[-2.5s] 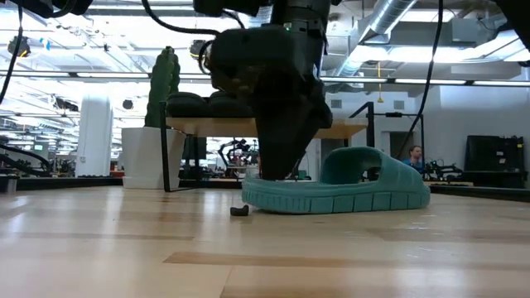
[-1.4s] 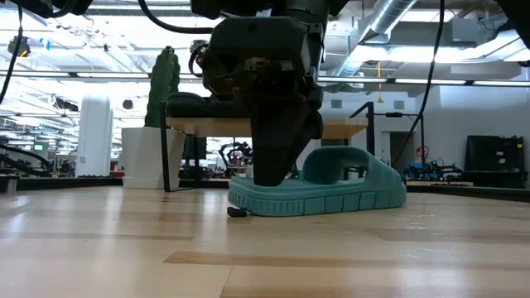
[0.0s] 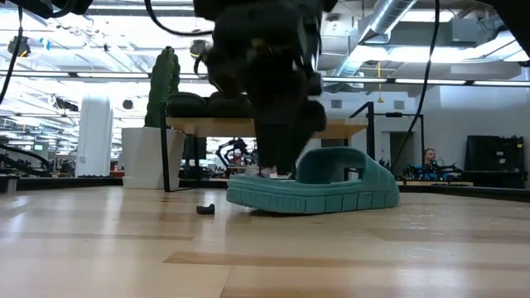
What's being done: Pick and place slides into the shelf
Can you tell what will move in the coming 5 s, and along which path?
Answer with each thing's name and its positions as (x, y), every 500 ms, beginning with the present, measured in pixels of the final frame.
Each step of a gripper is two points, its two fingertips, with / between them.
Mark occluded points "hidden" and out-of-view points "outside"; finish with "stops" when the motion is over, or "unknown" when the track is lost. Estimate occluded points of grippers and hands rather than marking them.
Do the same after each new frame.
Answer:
teal slide sandal: (314, 185) (314, 185) (314, 185) (314, 185) (322, 184) (345, 181) (402, 168) (451, 141) (453, 114) (435, 90) (417, 66)
robot's left gripper: (48, 15)/(47, 15) (48, 15)/(47, 15) (48, 15)/(47, 15) (48, 14)/(48, 14) (48, 14)/(48, 14) (48, 14)/(47, 14) (48, 14)/(47, 13) (49, 8)/(48, 7) stops
robot's right gripper: (268, 167)/(280, 177) (240, 144)/(252, 155) (246, 194)/(257, 196) (258, 230)/(268, 228) (259, 232)/(260, 232) (290, 200)/(290, 200) (395, 155)/(395, 155) (452, 73)/(452, 73) (407, 68)/(407, 68) (403, 15)/(403, 15) outside

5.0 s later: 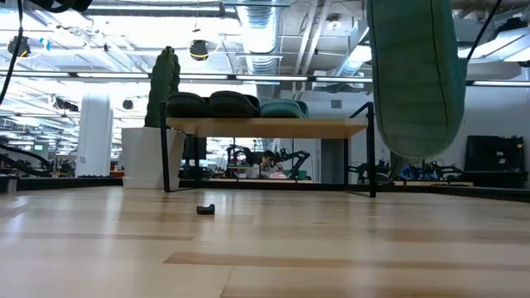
teal slide sandal: (417, 66) (375, 29) (349, 22) (366, 64) (427, 151) (446, 160) (479, 200) (476, 211) (476, 211) (476, 211) (476, 204)
robot's left gripper: (48, 4)/(47, 4) (49, 4)/(49, 4) (50, 12)/(49, 12) (83, 18)/(83, 18) (98, 1)/(97, 1) outside (94, 1)/(94, 1) (121, 4)/(121, 4) outside outside outside
robot's right gripper: outside outside outside outside outside (349, 5)/(349, 5) (431, 63)/(431, 63) (505, 85)/(505, 85) outside outside outside

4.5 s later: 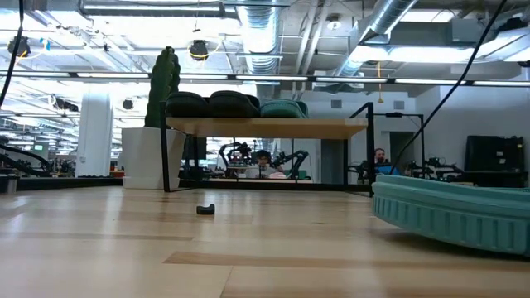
teal slide sandal: (476, 211) (476, 204) (468, 199) (460, 194) (447, 190) (435, 190) (419, 185) stops
robot's right gripper: outside outside outside outside outside outside (487, 155)/(515, 141) (437, 119)/(459, 118) (419, 134)/(438, 128) (417, 154)/(436, 141) (419, 156)/(434, 143)

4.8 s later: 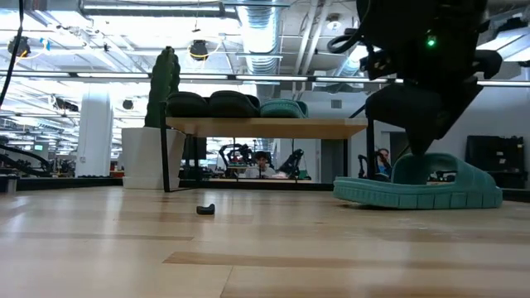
teal slide sandal: (419, 185) (420, 185) (445, 146) (432, 99) (382, 57) (359, 56) (341, 83) (339, 102) (337, 101) (335, 98) (332, 103)
robot's right gripper: (418, 156)/(435, 142) (446, 181)/(460, 165) (472, 154)/(473, 153) (435, 117)/(435, 117) (380, 41)/(380, 41) (353, 51)/(353, 51) (342, 84)/(342, 84) (335, 104)/(335, 104) (333, 103)/(333, 103) (332, 93)/(332, 93) (331, 107)/(331, 107)

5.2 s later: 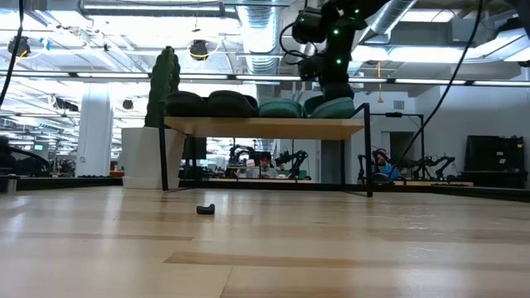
robot's right gripper: (327, 112)/(327, 112) (322, 110)/(322, 108) (322, 114)/(319, 106) (324, 98)/(321, 88) (337, 76)/(338, 69) (344, 108)/(344, 102) (340, 110)/(339, 104) (342, 110)/(342, 104) (342, 109)/(344, 101) (306, 41)/(307, 50) (328, 28)/(324, 45)

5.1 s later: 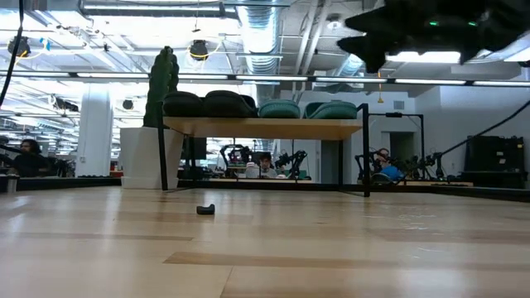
robot's left gripper: outside outside outside outside outside outside outside outside (85, 12)/(85, 12) (82, 27)/(82, 27) (85, 34)/(85, 34)
robot's right gripper: (341, 25)/(333, 43) (394, 30)/(373, 49) (432, 76)/(402, 87) (451, 137)/(421, 151) (452, 139)/(422, 152) stops

